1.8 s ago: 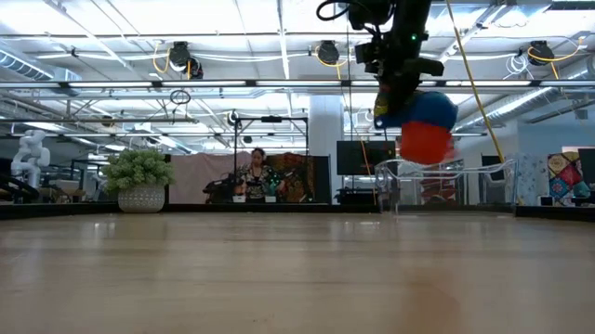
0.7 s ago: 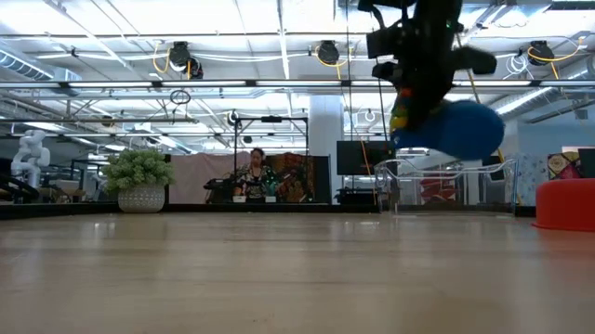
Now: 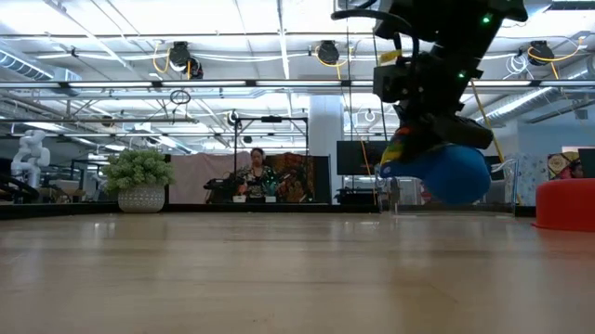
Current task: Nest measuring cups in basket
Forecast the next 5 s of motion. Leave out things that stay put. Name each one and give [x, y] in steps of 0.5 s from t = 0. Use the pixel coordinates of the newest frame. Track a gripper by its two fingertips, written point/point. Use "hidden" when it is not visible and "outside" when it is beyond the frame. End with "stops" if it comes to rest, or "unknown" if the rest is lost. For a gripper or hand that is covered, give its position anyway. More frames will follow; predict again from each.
multicolored cup stack with blue base: [446, 172] [460, 193] [469, 194] [477, 194] [484, 196] stops
robot's left gripper: outside outside outside outside outside outside outside outside [373, 9]/[380, 2] [379, 24]/[384, 18] [379, 23]/[385, 16]
robot's right gripper: [401, 160]/[400, 159] [408, 190]/[406, 188] [412, 196]/[406, 190] [418, 199]/[409, 191] [418, 192]/[399, 176] [411, 114]/[398, 106] [532, 104]/[520, 107] outside outside outside outside

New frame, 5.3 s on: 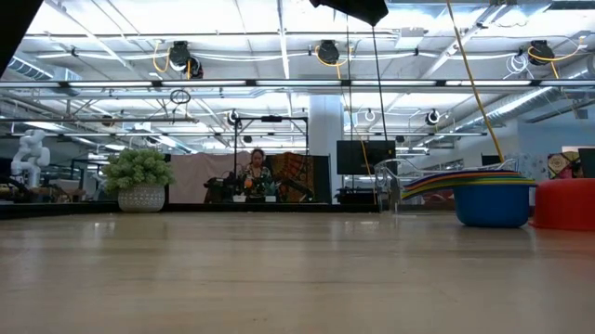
red measuring cup: [575, 204] [567, 201] [562, 178] [496, 133] [431, 88] [384, 54] [365, 36] [346, 18] [331, 12] [322, 25] [313, 41]
robot's left gripper: [379, 22]/[386, 15] [382, 16]/[388, 8] [385, 13]/[392, 4] [386, 10]/[393, 2] [357, 25]/[361, 21] outside/[292, 4] outside outside [319, 4]/[318, 4] [289, 22]/[289, 22] [281, 34]/[281, 34]

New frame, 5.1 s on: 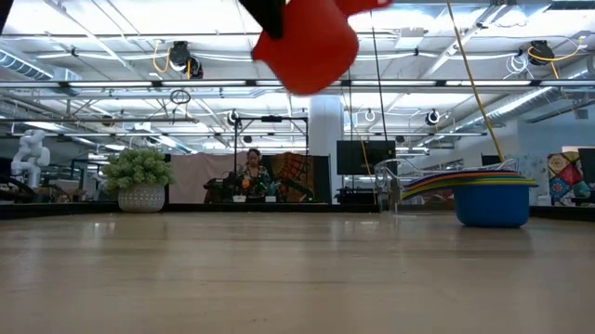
red measuring cup: [311, 43] [284, 122] [273, 160] [278, 167] [272, 191] [272, 199] [277, 199] stops
robot's left gripper: [282, 38]/[281, 38] [234, 160]/[233, 160] [233, 159]/[232, 159] [248, 157]/[243, 157] [253, 159]/[237, 160] [264, 150]/[246, 154] [290, 108]/[284, 107] [315, 108]/[317, 111] [351, 109]/[356, 111] [271, 54]/[276, 55] [257, 4]/outside
robot's right gripper: outside outside outside outside outside outside outside [525, 61]/[496, 65] [488, 101]/[453, 101] [481, 163]/[449, 157] [456, 180]/[431, 172]

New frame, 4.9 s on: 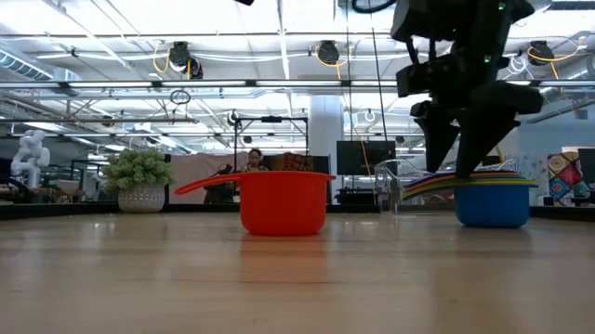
multicolored cup stack with blue base: [484, 196] [485, 196] [489, 195] [498, 195] [510, 197] [510, 197] [510, 197] [510, 197] [512, 196] [516, 195] [470, 164]
robot's left gripper: [259, 3]/outside [250, 4]/outside [249, 4]/outside [249, 4]/outside [249, 4]/outside [249, 5]/outside [247, 7]/outside stops
robot's right gripper: [459, 179]/[432, 171] [452, 192]/[428, 185] [453, 193]/[431, 187] [458, 192]/[439, 189] [457, 173]/[437, 171] [479, 178]/[449, 176] [486, 202]/[449, 195] [481, 209]/[452, 200] [475, 207]/[457, 201] [477, 207]/[463, 203] [438, 173]/[424, 168]

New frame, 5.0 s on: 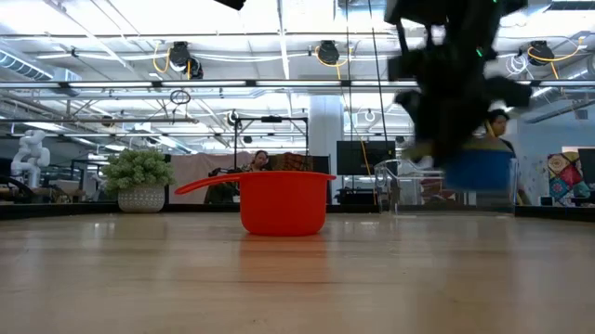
red measuring cup: [277, 199] [277, 199] [277, 199] [284, 199] [292, 199] [313, 200] [335, 200] [335, 200] [339, 200] [345, 200] [351, 200]
multicolored cup stack with blue base: [470, 164] [373, 84] [301, 94] [296, 119] [291, 145] [311, 164] [331, 183] [333, 184] [337, 185] [342, 186] [348, 186]
robot's left gripper: [246, 8]/[251, 1] [223, 25]/[227, 20] outside outside outside outside outside outside outside stops
robot's right gripper: [438, 173]/[424, 168] [335, 74]/[325, 77] [254, 78]/[249, 81] [225, 99]/[223, 102] [236, 138]/[233, 140] [278, 171]/[270, 170] [289, 177]/[276, 173] [289, 187]/[275, 179] [294, 216]/[280, 203] [288, 204]/[282, 199] [293, 207]/[280, 198]

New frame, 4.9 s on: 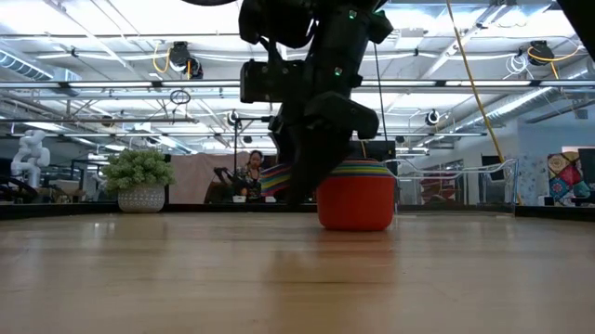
red measuring cup: [351, 200] [351, 200] [353, 199] [360, 188] [368, 165] [377, 176] [378, 161] [398, 114] [436, 124] [454, 153] [459, 166]
multicolored cup stack with blue base: [348, 186] [348, 186] [350, 185] [356, 176] [363, 156] [373, 167] [376, 154] [396, 110] [435, 118] [454, 145] [459, 159]
robot's right gripper: [291, 206]/[280, 198] [300, 209]/[287, 200] [303, 209]/[292, 202] [299, 195]/[291, 190] [301, 163]/[300, 162] [313, 184]/[312, 183] [324, 163]/[323, 162] [359, 113]/[358, 112] [400, 125]/[400, 124] [424, 157]/[423, 156] [422, 167]/[422, 166]

